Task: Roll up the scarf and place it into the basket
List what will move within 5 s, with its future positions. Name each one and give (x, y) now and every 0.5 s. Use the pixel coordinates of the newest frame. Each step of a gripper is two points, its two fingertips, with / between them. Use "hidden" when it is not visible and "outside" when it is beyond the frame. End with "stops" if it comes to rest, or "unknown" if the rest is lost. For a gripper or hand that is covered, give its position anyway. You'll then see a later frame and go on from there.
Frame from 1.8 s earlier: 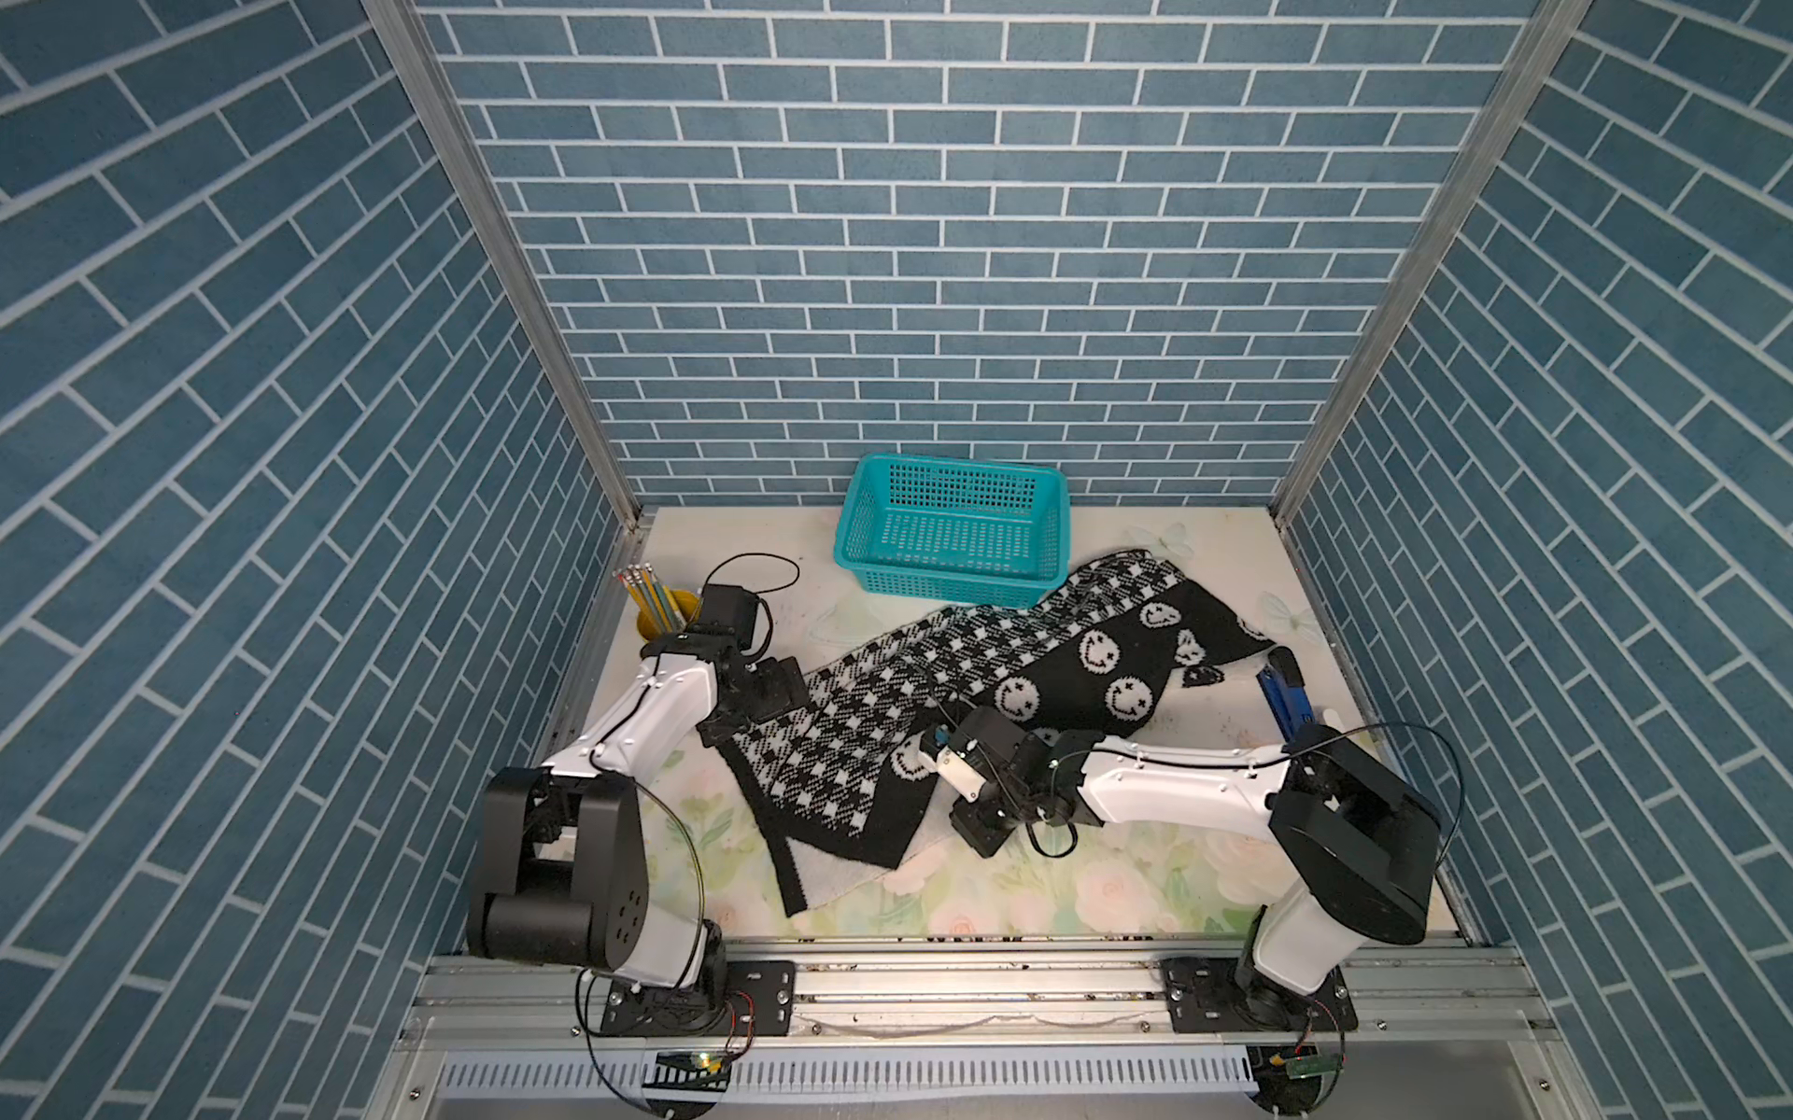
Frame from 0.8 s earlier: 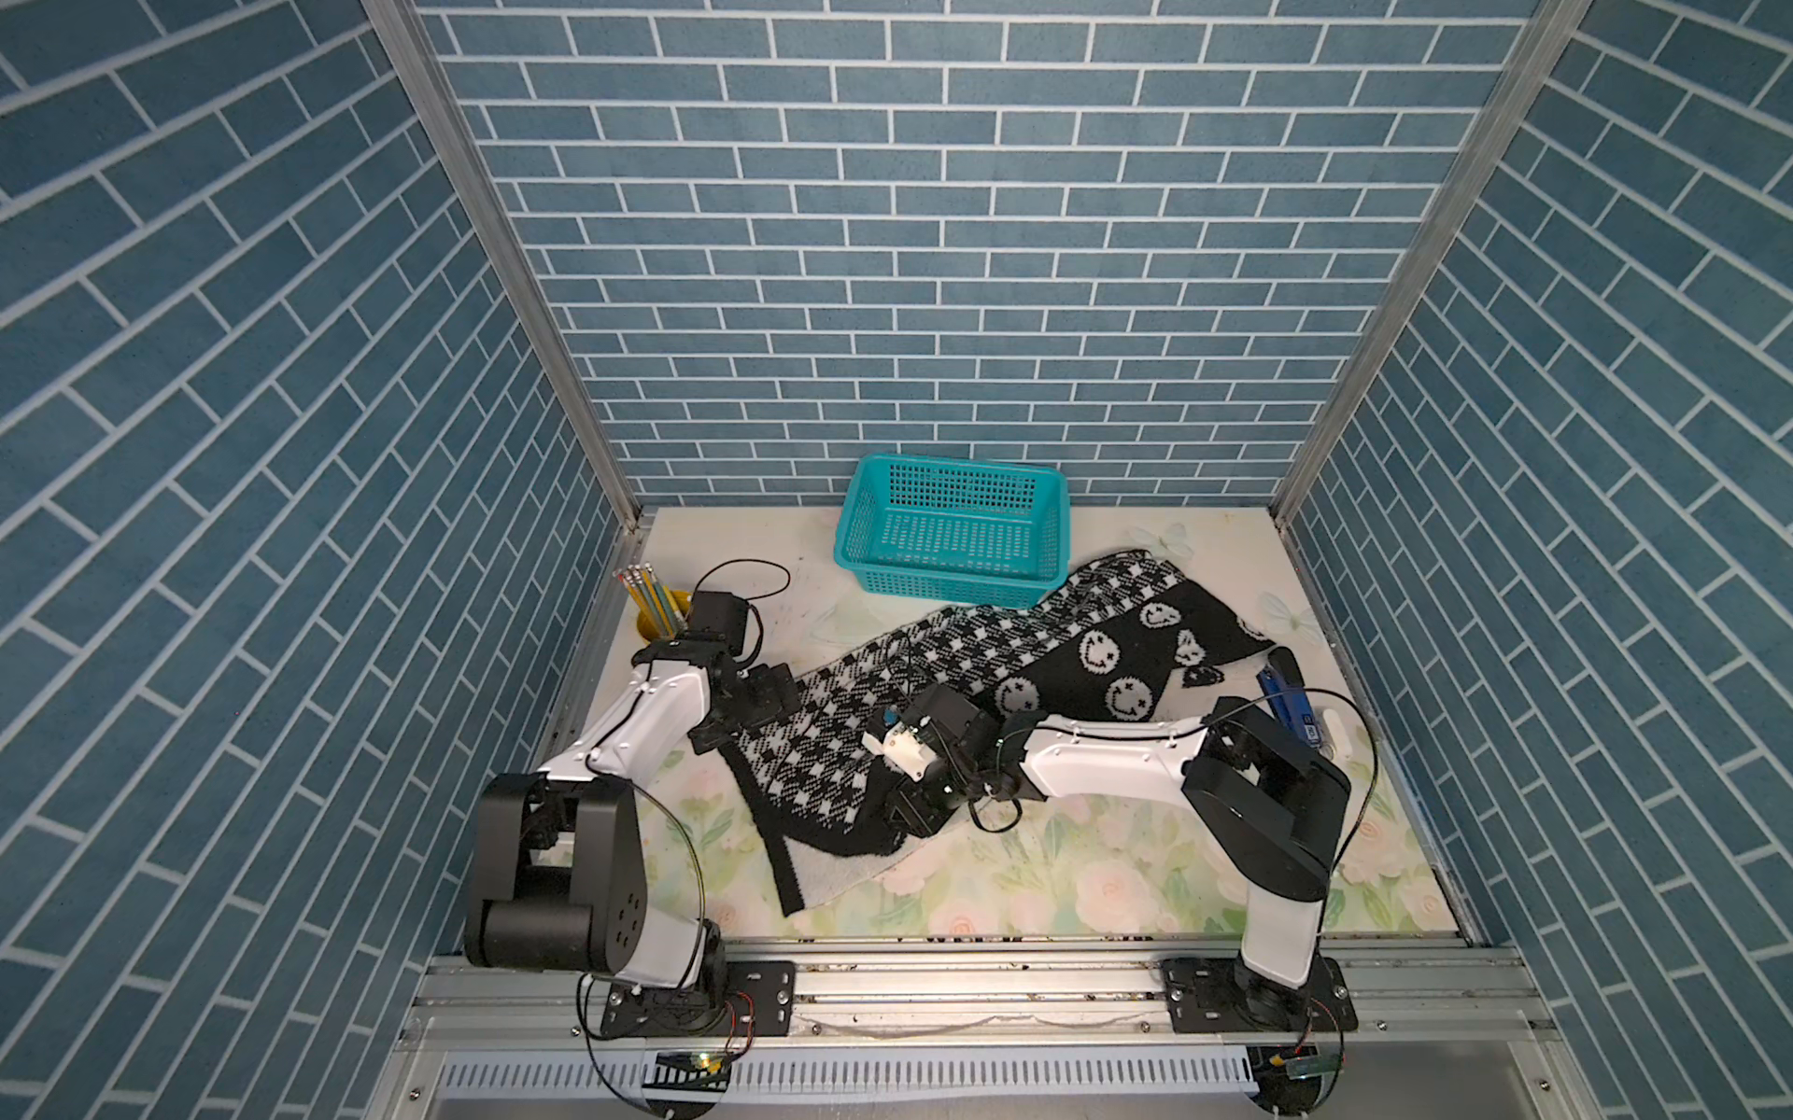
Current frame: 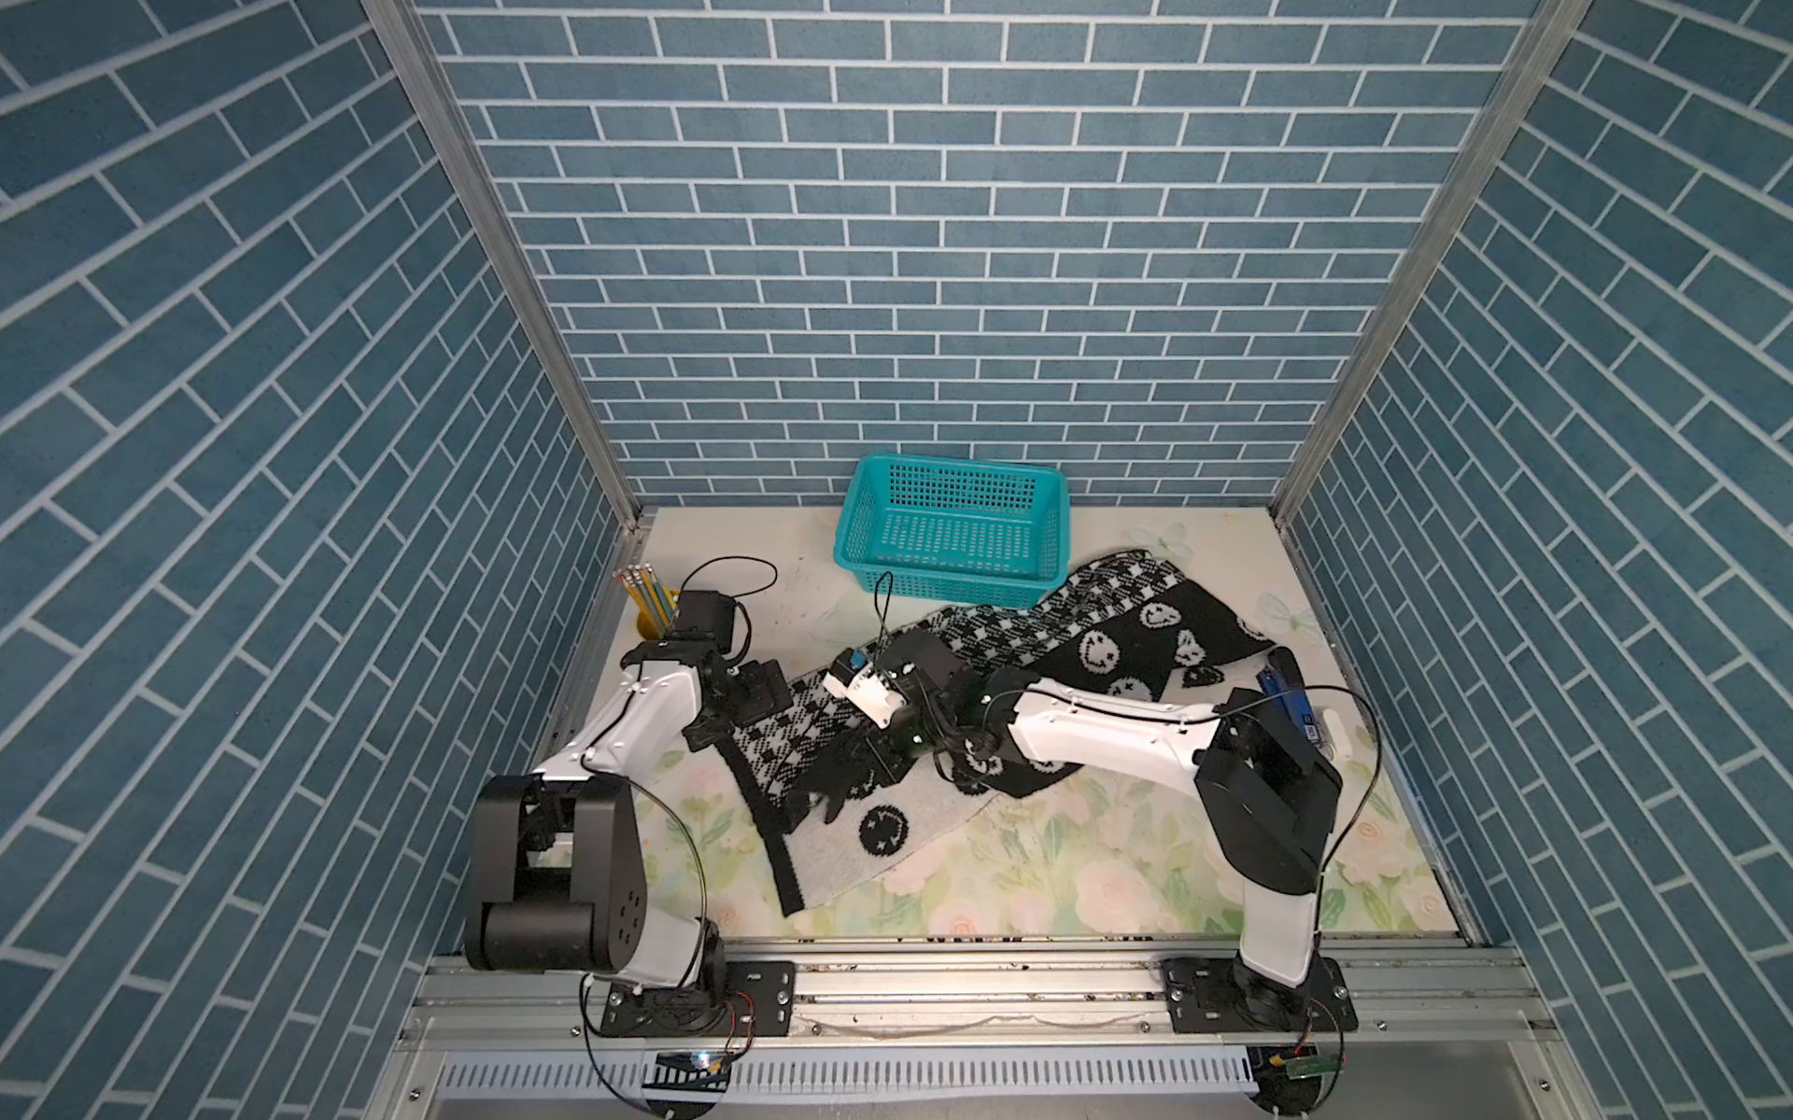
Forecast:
black and white patterned scarf: (981, 714) (976, 720) (975, 722) (975, 722) (987, 707) (1020, 665) (1012, 671) (971, 717) (938, 752) stops
left gripper: (782, 683)/(698, 748) (784, 689)/(712, 758) (786, 682)/(717, 750) (779, 665)/(710, 735) (755, 640)/(699, 707) (748, 631)/(695, 693) (749, 636)/(691, 699) (745, 640)/(685, 707) (752, 661)/(688, 731) (796, 684)/(724, 743) (791, 704)/(742, 740)
right gripper: (852, 756)/(863, 767) (870, 696)/(879, 707) (867, 674)/(875, 685) (853, 668)/(862, 679) (872, 635)/(881, 646) (886, 584)/(895, 595) (890, 594)/(899, 606) (896, 647)/(907, 660) (923, 678)/(936, 693) (1032, 680)/(1050, 699) (1080, 679)/(1102, 701)

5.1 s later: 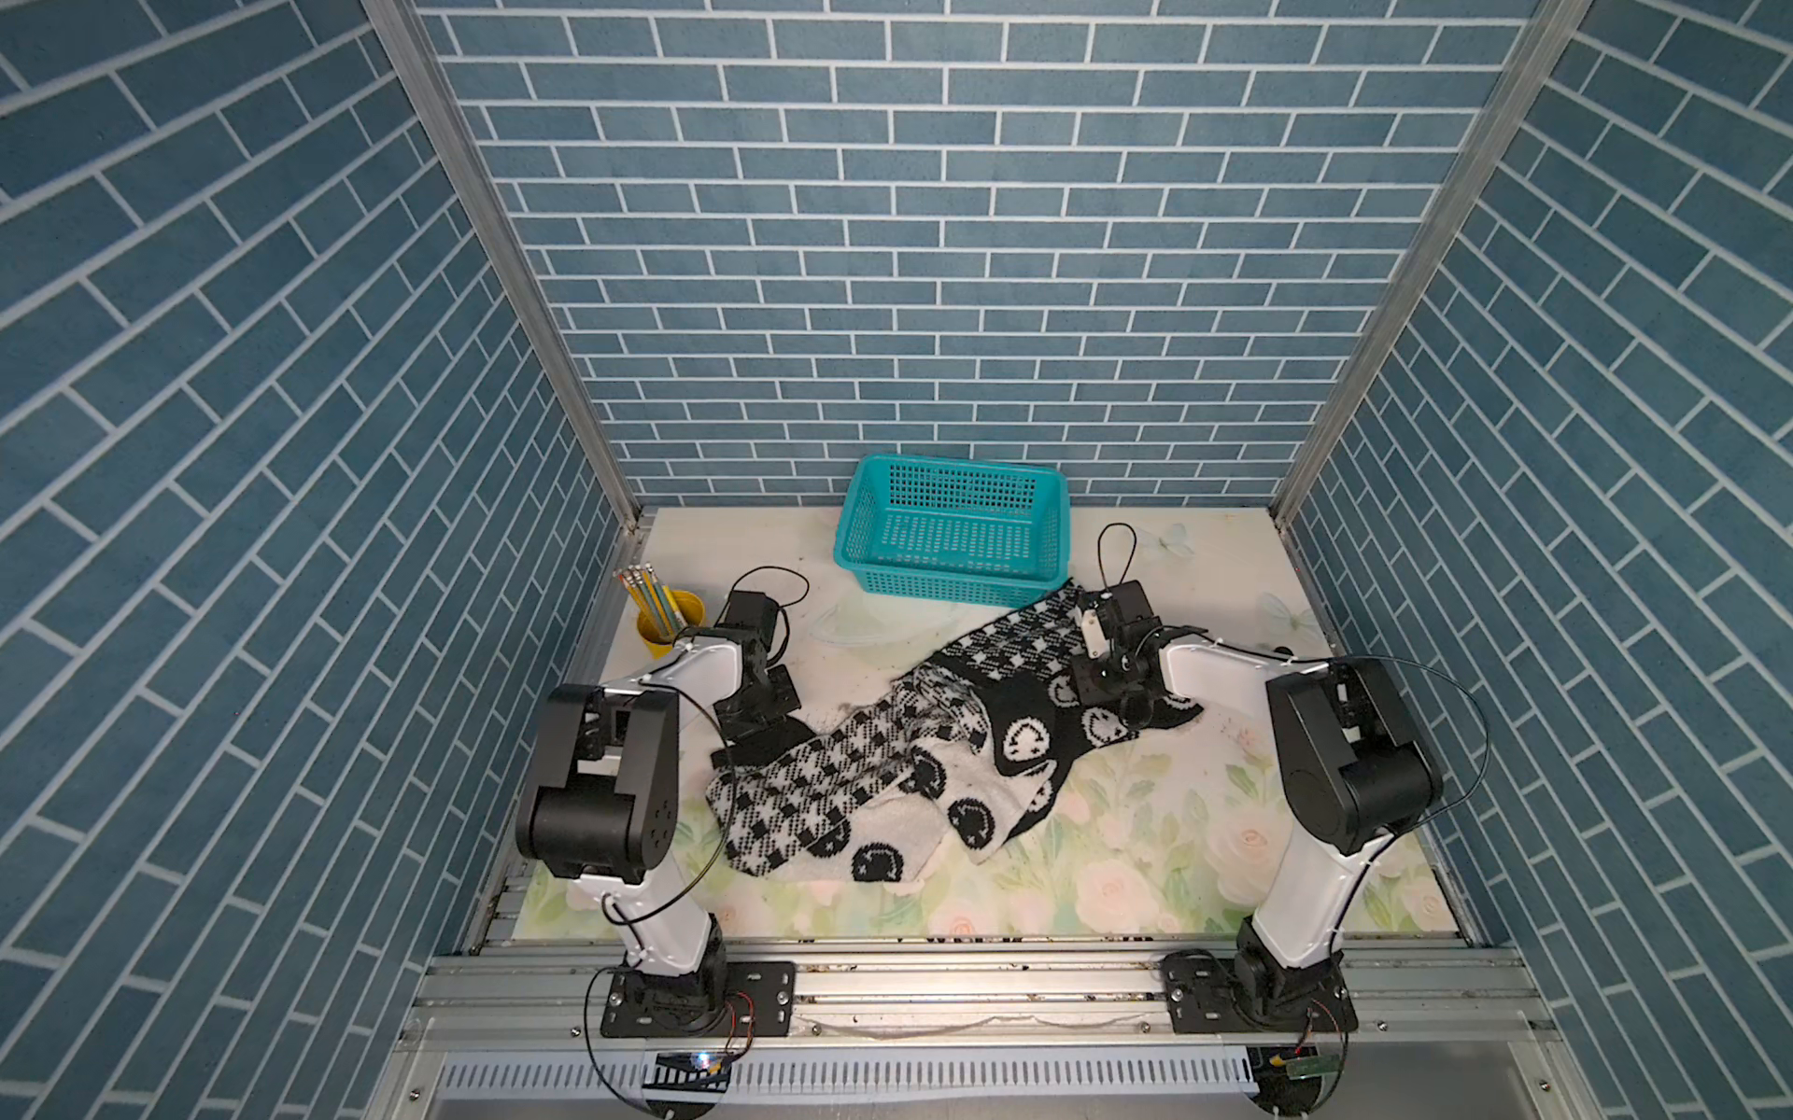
black and white patterned scarf: (944, 748) (995, 714) (1005, 711) (1016, 707) stops
left gripper: (787, 708)/(745, 739) (720, 720)/(689, 745) (738, 704)/(689, 752) (755, 689)/(689, 759) (773, 692)/(706, 762) (772, 699)/(718, 762) (773, 691)/(715, 757) (781, 687)/(719, 756) stops
right gripper: (1087, 678)/(1110, 700) (1143, 655)/(1163, 672) (1137, 640)/(1157, 656) (1131, 625)/(1151, 639) (1116, 633)/(1136, 650) (1112, 645)/(1132, 662) stops

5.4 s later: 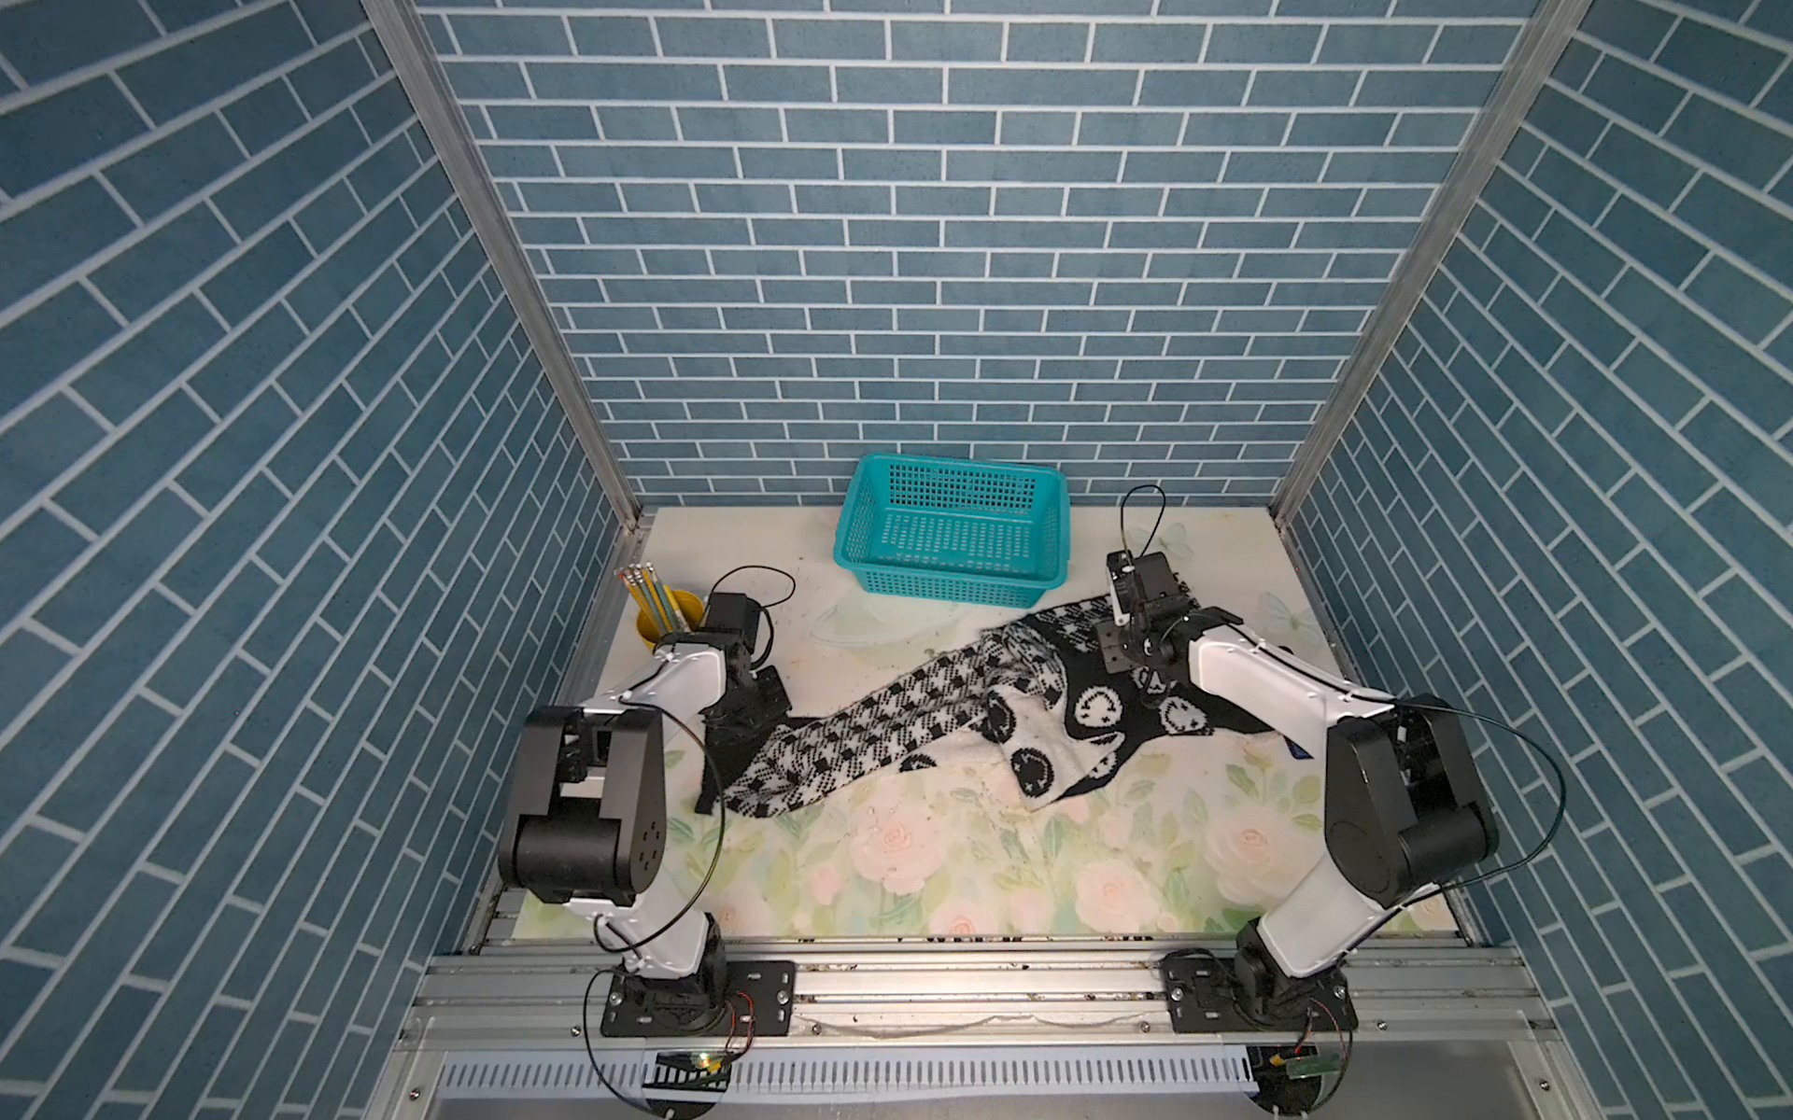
black and white patterned scarf: (1020, 706) (1020, 706) (1020, 706) (1020, 706) (1020, 706) (1006, 700) (986, 689) (991, 689) (1004, 688) (1023, 685) (1028, 683)
left gripper: (782, 703)/(726, 759) (778, 678)/(718, 729) (780, 665)/(714, 715) (787, 701)/(720, 755) (786, 701)/(723, 760) (786, 644)/(732, 694) (790, 571)/(742, 608) (799, 590)/(739, 634) (804, 633)/(731, 685) (808, 680)/(721, 740) (814, 671)/(723, 731)
right gripper: (1110, 650)/(1129, 666) (1110, 650)/(1129, 666) (1110, 650)/(1129, 666) (1110, 650)/(1129, 666) (1110, 651)/(1129, 668) (1112, 651)/(1132, 668) (1118, 647)/(1137, 664) (1132, 675)/(1151, 692) (1160, 682)/(1179, 699) (1174, 656)/(1193, 673) (1135, 660)/(1154, 676)

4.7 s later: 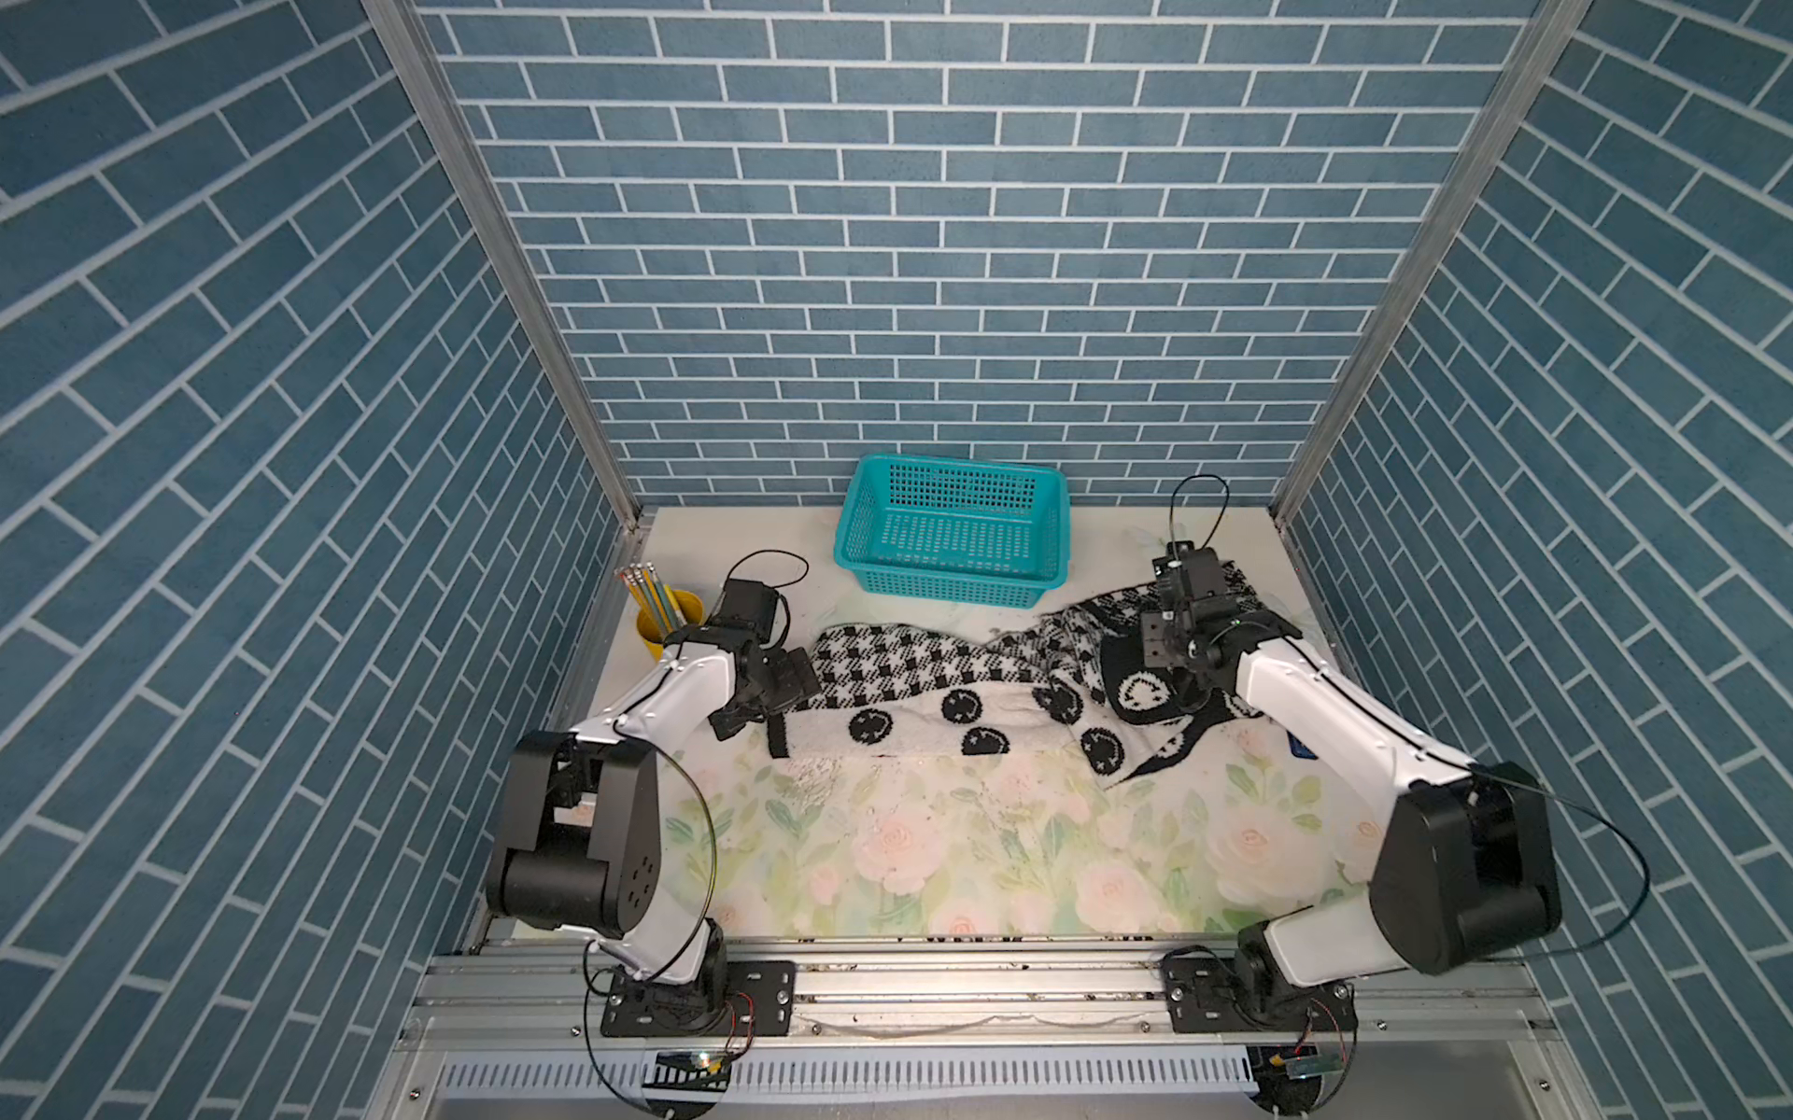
black and white patterned scarf: (1028, 683) (1028, 683) (1025, 676) (1017, 657) (1010, 661) (999, 687) stops
left gripper: (812, 672)/(723, 734) (814, 670)/(723, 730) (792, 652)/(707, 712) (735, 610)/(666, 674) (715, 599)/(653, 663) (719, 605)/(655, 669) (742, 609)/(674, 675) (764, 610)/(692, 676) (771, 608)/(700, 672) stops
right gripper: (1151, 644)/(1171, 661) (1123, 670)/(1143, 687) (1081, 613)/(1098, 629) (995, 521)/(1006, 536) (938, 535)/(949, 551) (910, 663)/(930, 683) (978, 674)/(1001, 696) (1168, 595)/(1185, 620) (1237, 574)/(1252, 597) (1225, 583)/(1235, 600) (1143, 543)/(1151, 560)

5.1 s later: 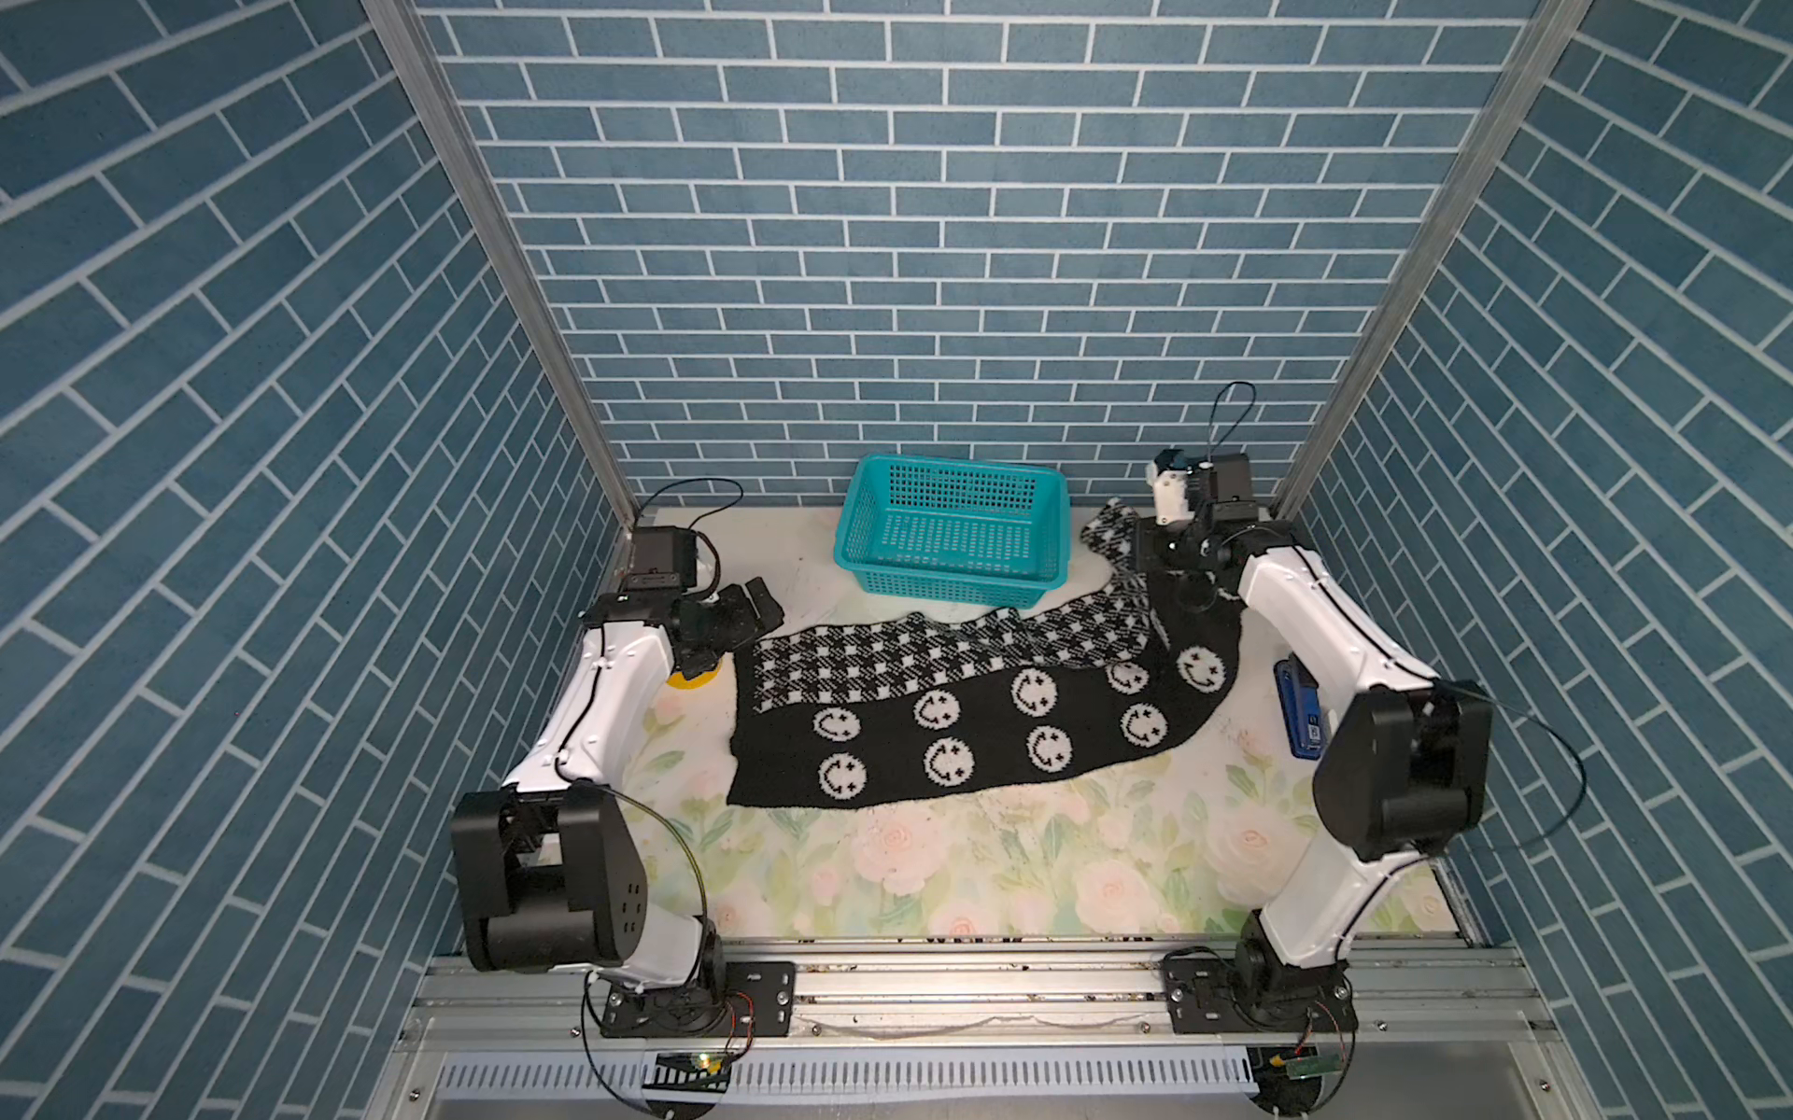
black and white patterned scarf: (995, 689) (927, 714) (913, 720) (913, 720) (913, 720) (920, 688) (926, 605) (887, 568) (830, 576) (815, 552) (943, 601)
left gripper: (776, 599)/(700, 666) (781, 588)/(705, 652) (856, 650)/(811, 685) (872, 671)/(847, 692) (870, 668)/(854, 681) (872, 531)/(866, 540) (840, 319)/(838, 328) (744, 271)/(741, 282) (696, 267)/(694, 278) (729, 223)/(729, 234) (907, 303)/(907, 313)
right gripper: (1132, 538)/(1140, 554) (950, 722)/(972, 748) (992, 781)/(1022, 818) (1011, 762)/(1033, 795) (1010, 745)/(1022, 766) (1036, 644)/(1041, 655) (1083, 462)/(1082, 473) (1012, 446)/(1010, 458) (959, 553)/(958, 564) (1058, 600)/(1054, 611) (1195, 623)/(1189, 633)

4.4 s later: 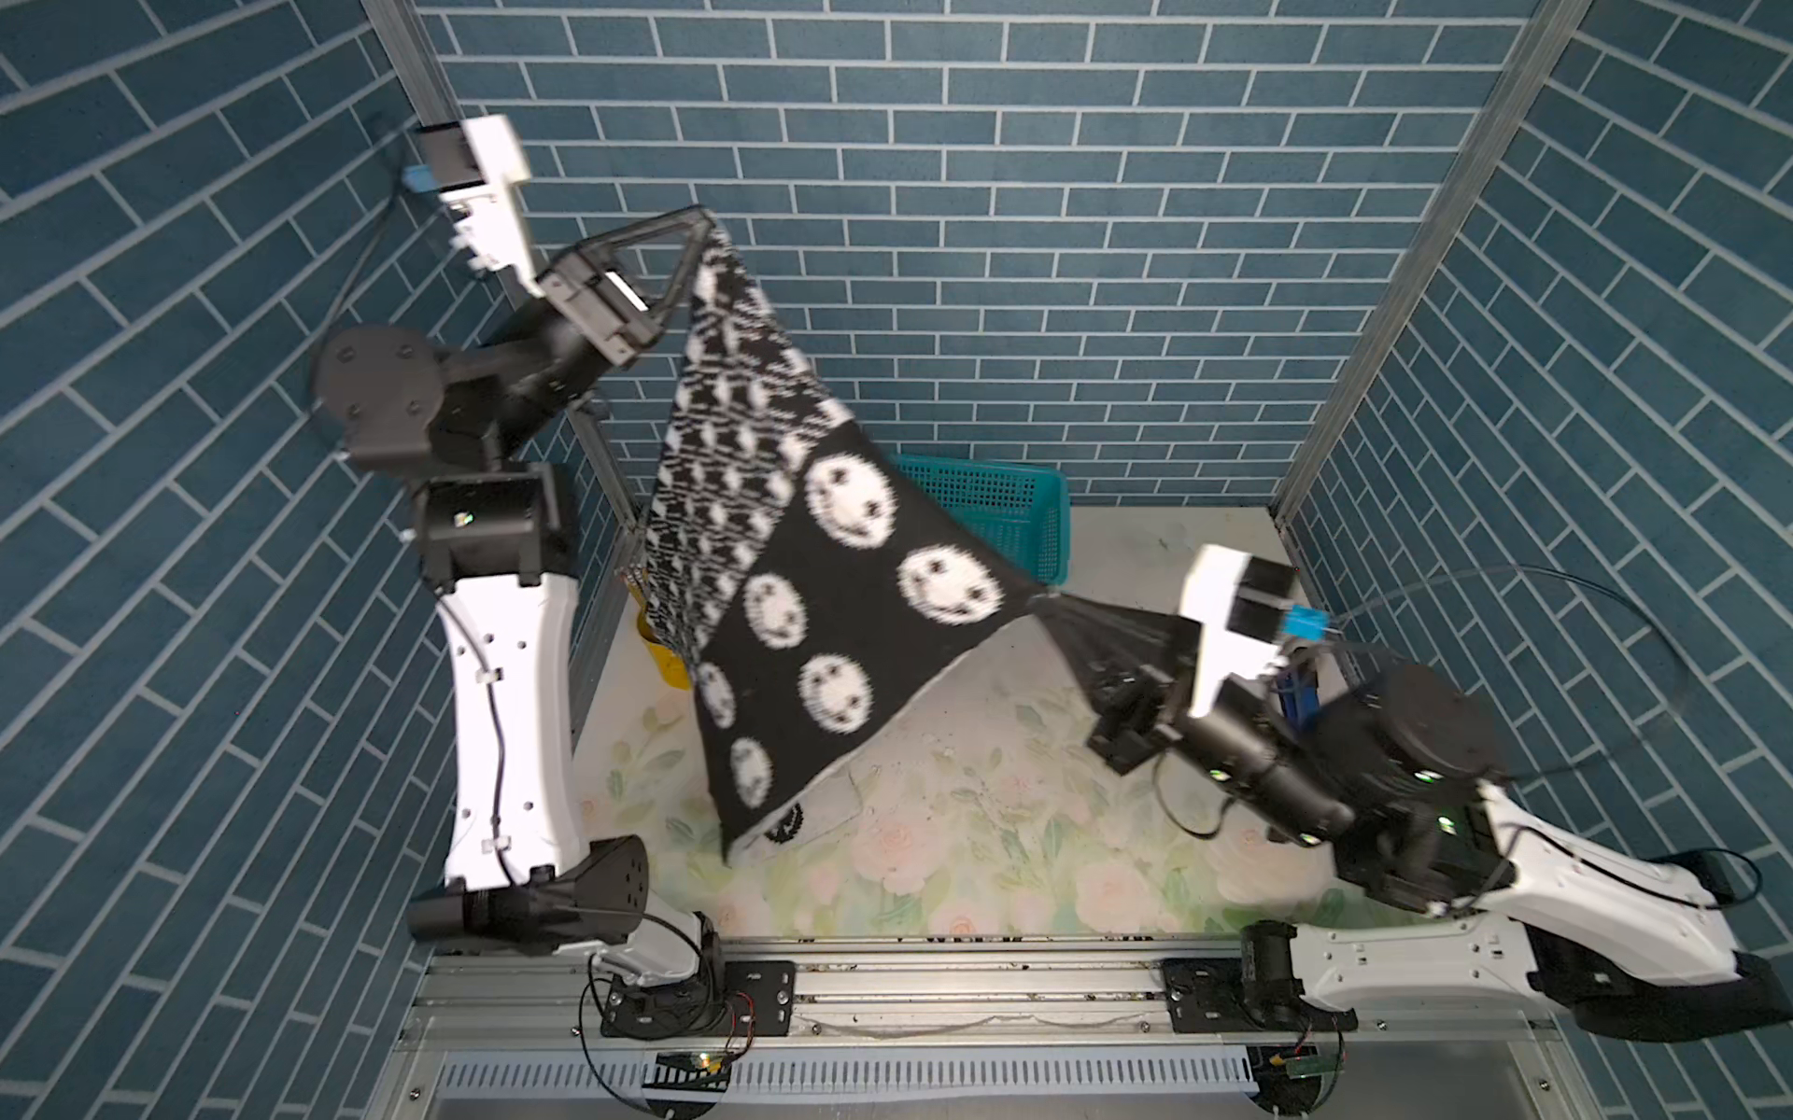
black and white patterned scarf: (798, 546) (926, 595) (1053, 644) (958, 550) (863, 456) (740, 420) (532, 667) (888, 542) (1070, 711) (1061, 693) (1059, 711)
left gripper: (706, 213)/(706, 224) (884, 293)/(884, 302) (1062, 372)/(1062, 381) (797, 249)/(803, 256) (533, 125)/(544, 131) (269, 45)/(286, 48) outside (745, 179)/(756, 185) (1067, 440)/(1067, 448) (1044, 400)/(1044, 408) (1065, 445)/(1065, 454)
right gripper: (1039, 596)/(1037, 608) (1177, 620)/(1171, 630) (1314, 644)/(1305, 652) (1263, 462)/(1252, 469) (1212, 279)/(1199, 285) (1126, 241)/(1112, 249) (703, 592)/(699, 605) (1223, 449)/(1211, 456) (1345, 627)/(1334, 633) (1296, 623)/(1284, 628) (1317, 622)/(1305, 627)

